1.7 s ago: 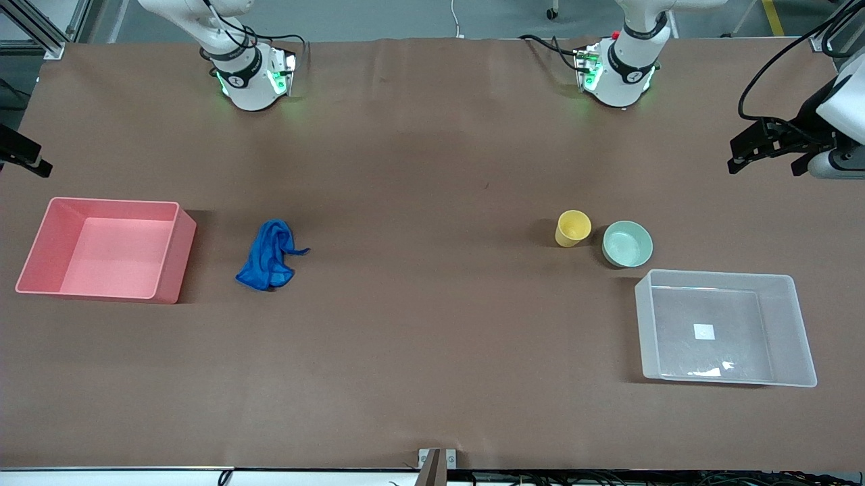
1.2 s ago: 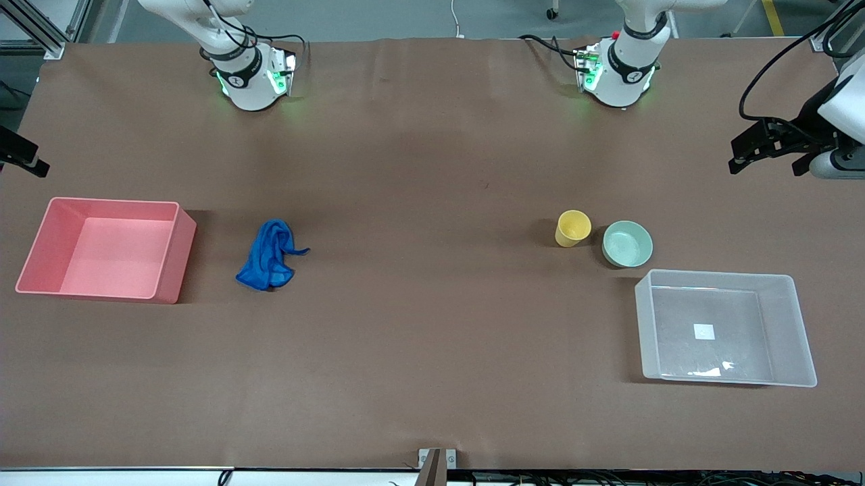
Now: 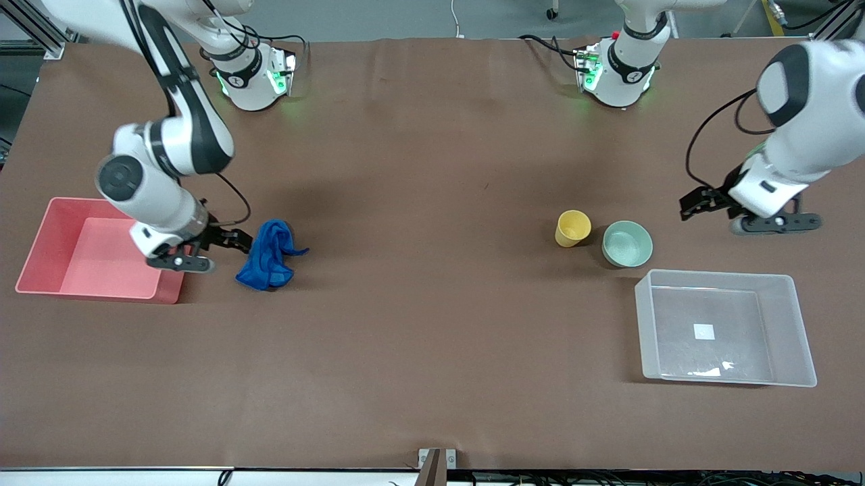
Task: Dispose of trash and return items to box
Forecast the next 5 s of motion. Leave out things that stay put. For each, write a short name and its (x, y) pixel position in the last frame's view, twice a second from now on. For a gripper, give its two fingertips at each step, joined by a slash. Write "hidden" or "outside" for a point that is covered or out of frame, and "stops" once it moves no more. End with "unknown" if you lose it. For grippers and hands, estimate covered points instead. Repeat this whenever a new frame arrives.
blue cloth: (269, 257) (271, 257) (239, 248) (196, 238) (153, 227) (141, 231) (142, 242) (143, 250) stops
green bowl: (627, 244) (627, 244) (630, 243) (633, 242) (637, 241) (653, 261) (675, 292) (688, 316) stops
robot's left gripper: (685, 217)/(728, 215) (649, 231)/(686, 229) (630, 245)/(663, 244) (640, 251)/(652, 250) (654, 249)/(655, 249) (693, 249)/(694, 249) (720, 313)/(721, 313) (712, 319)/(713, 319) (697, 323)/(708, 323) (719, 309)/(760, 315) (697, 245)/(742, 249)
robot's right gripper: (205, 247)/(243, 249) (237, 259)/(271, 260) (251, 261)/(273, 261) (256, 257)/(262, 257) (168, 231)/(176, 232) (61, 227)/(68, 227) (110, 249)/(116, 249) (98, 245)/(125, 244) outside/(47, 217) outside/(10, 161) outside/(45, 164)

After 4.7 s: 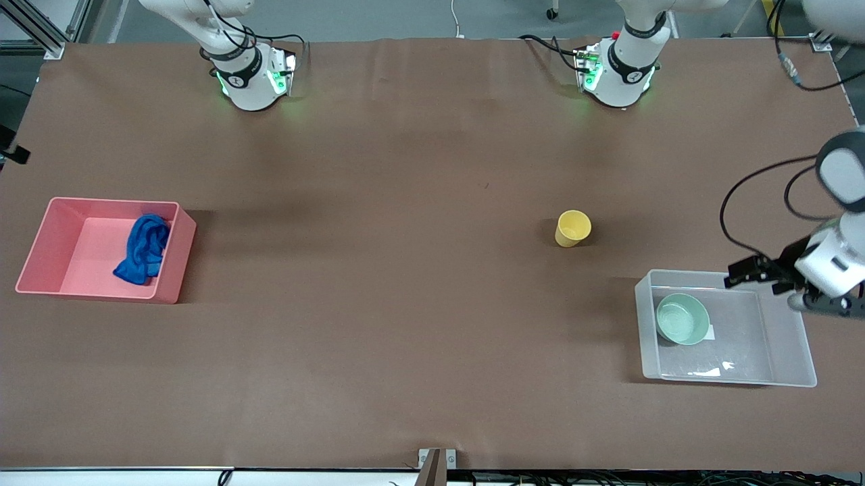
yellow cup: (573, 228) (573, 228) (573, 228) (578, 232) (593, 245) (608, 257) (632, 272) (667, 292) (693, 307) stops
robot's left gripper: (727, 283)/(770, 289) (654, 226)/(698, 230) (587, 227)/(624, 230) (573, 228)/(605, 233) (578, 231)/(585, 233) (592, 242)/(593, 243) (670, 283)/(672, 283) (713, 312)/(715, 312) (703, 311)/(706, 311) (707, 316)/(734, 321) (743, 262)/(796, 268)
robot's right gripper: outside/(25, 158) outside/(51, 166) outside/(39, 163) stops

